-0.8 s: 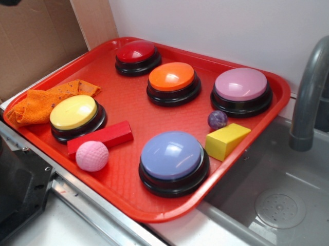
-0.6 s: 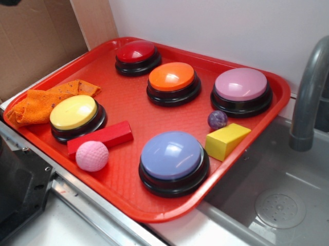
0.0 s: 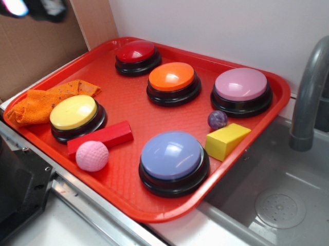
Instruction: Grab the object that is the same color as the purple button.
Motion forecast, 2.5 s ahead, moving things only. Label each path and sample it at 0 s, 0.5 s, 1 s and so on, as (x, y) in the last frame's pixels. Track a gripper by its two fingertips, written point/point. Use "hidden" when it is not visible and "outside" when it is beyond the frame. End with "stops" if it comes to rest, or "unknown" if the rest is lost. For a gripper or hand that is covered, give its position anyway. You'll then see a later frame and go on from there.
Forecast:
small purple ball: (217, 120) (217, 120) (217, 120) (217, 120) (218, 120) (201, 114)
robot's right gripper: (30, 17)/(60, 20) (125, 58)/(166, 58) (182, 93)/(223, 91) (205, 113)/(245, 116) (215, 116)/(243, 117) (209, 116)/(233, 118)

